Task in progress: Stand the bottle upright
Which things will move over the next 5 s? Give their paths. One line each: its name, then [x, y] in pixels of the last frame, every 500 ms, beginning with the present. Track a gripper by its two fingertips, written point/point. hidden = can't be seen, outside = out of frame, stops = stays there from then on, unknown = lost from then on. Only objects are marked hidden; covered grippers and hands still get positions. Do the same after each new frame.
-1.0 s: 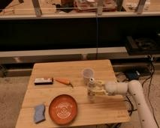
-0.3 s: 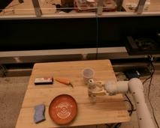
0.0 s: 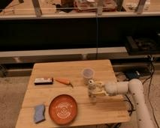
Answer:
clear plastic bottle with white cap: [92, 92] [93, 93] [93, 94] [94, 94] [93, 93] [93, 93] [93, 93] [93, 94] [94, 95] [94, 95] [94, 96]
robot's right gripper: [92, 90]/[92, 92] [93, 92]/[93, 93] [93, 93]/[93, 94] [94, 93]/[94, 94] [94, 91]/[94, 93] [93, 92]/[93, 93] [93, 92]/[93, 94] [93, 89]/[93, 98] [94, 86]/[94, 102] [95, 86]/[95, 102] [96, 84]/[96, 101]

